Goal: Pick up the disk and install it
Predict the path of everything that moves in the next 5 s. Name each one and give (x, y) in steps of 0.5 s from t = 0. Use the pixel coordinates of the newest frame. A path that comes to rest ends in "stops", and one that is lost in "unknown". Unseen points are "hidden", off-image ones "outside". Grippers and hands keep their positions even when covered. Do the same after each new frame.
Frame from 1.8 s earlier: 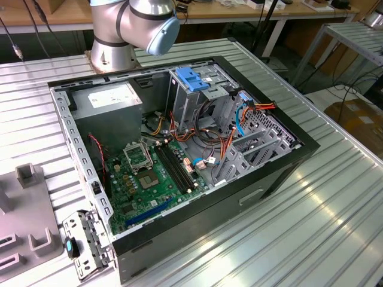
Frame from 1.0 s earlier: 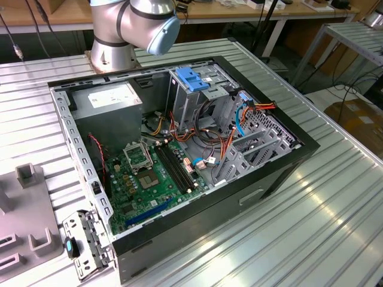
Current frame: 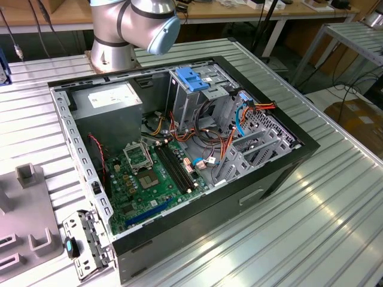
hard disk in blue caddy: (4, 69) (7, 63) (9, 57) (11, 51) (14, 46) (15, 45) (17, 44) (19, 42) (22, 42) (24, 41) (26, 40)

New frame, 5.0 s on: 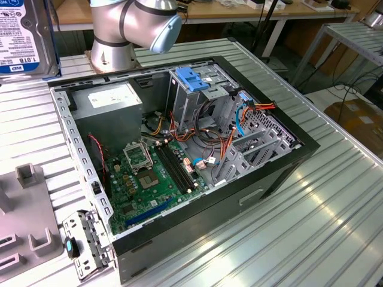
hard disk in blue caddy: (26, 40) (29, 39) (32, 39) (35, 38) (38, 38) (44, 37) (51, 36) (57, 36) (64, 36) (71, 36) (77, 36)

